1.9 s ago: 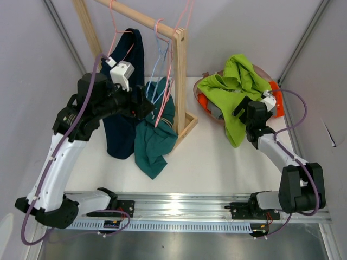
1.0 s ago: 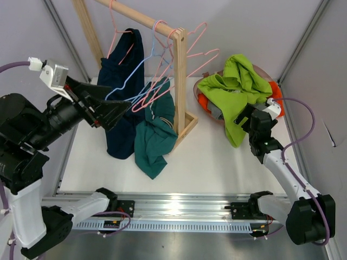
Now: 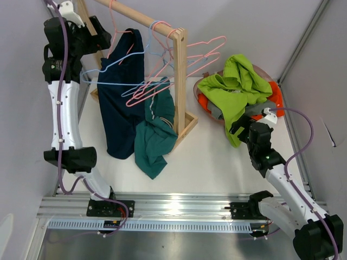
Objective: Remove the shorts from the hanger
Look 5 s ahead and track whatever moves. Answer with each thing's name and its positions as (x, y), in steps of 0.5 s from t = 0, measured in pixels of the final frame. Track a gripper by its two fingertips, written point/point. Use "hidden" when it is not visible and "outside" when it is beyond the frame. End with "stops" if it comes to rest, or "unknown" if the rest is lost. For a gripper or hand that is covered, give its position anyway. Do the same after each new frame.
navy blue shorts: (123, 95) (123, 95) (119, 94) (109, 92) (89, 77) (98, 120) (106, 144) (108, 141) (107, 140) (107, 136) (120, 143)
pink wire hanger: (118, 41) (118, 41) (112, 40) (96, 38) (59, 24) (62, 76) (71, 105) (76, 100) (74, 98) (75, 99) (83, 105)
robot's left gripper: (90, 40)/(110, 35) (104, 40)/(119, 38) (116, 47)/(116, 47) (102, 46)/(102, 46) (63, 30)/(63, 30) (71, 100)/(71, 100) (80, 109)/(80, 109) (83, 103)/(83, 103) (82, 100)/(82, 100) (79, 96)/(79, 96) (87, 99)/(87, 99)
robot's right gripper: (234, 123)/(250, 131) (231, 125)/(248, 133) (232, 125)/(248, 133) (232, 126)/(249, 134) (232, 127)/(248, 135) (216, 127)/(234, 130) (134, 158)/(155, 143) (99, 157)/(121, 142) (101, 152)/(104, 150) (123, 174)/(123, 174) (130, 144)/(130, 144)

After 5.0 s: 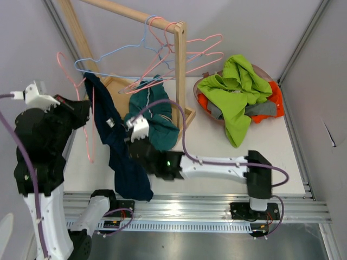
navy blue shorts: (121, 144) (129, 138) (155, 145) (249, 104) (256, 61) (249, 73) (245, 80) (246, 83) (250, 86) stops
pink wire hanger: (83, 106) (87, 120) (83, 109) (63, 91) (54, 45) (71, 39) (83, 45) (91, 58) (97, 55) (100, 51) (114, 48)
robot's left gripper: (89, 101)/(89, 101) (92, 117)/(92, 117) (88, 105)/(88, 105) (70, 90)/(70, 90) (50, 31)/(50, 31) (90, 35)/(90, 35) (99, 47)/(99, 47) (102, 56)/(102, 56) (109, 59)/(109, 59) (111, 46)/(111, 46) (124, 47)/(124, 47)
robot's right gripper: (129, 139)/(129, 139) (131, 126)/(131, 126) (172, 137)/(172, 137) (262, 36)/(262, 36) (255, 31)/(255, 31) (231, 53)/(249, 57) (231, 67)/(249, 71) (234, 68)/(253, 73) (235, 71)/(253, 76) (232, 77)/(250, 82) (231, 84)/(249, 88)

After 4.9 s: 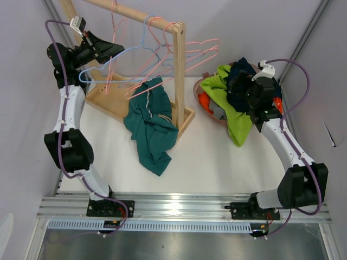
pink wire hanger: (114, 48) (116, 48) (121, 48) (122, 47) (123, 45) (124, 45) (123, 48) (127, 49) (121, 48) (120, 46) (120, 44)
teal green shorts: (152, 126) (152, 126) (152, 126) (152, 125) (152, 125) (152, 125) (152, 128) (164, 135) (222, 92) (228, 91) (227, 93)
robot's left gripper: (123, 47)/(123, 47) (124, 46)/(124, 46) (126, 53)/(124, 43) (110, 65)/(113, 53) (98, 84)/(109, 74) (91, 91)/(105, 81) (88, 92)/(102, 83) (82, 95)/(98, 85) (84, 99)/(100, 89) (86, 99)/(101, 89) (83, 100)/(99, 90)
robot's right gripper: (231, 82)/(249, 87) (232, 85)/(250, 89) (229, 86)/(248, 90) (166, 117)/(186, 110) (149, 126)/(168, 119) (154, 122)/(171, 116) (161, 127)/(161, 127) (181, 81)/(181, 81) (260, 3)/(260, 3) (268, 10)/(268, 10) (239, 66)/(257, 73)

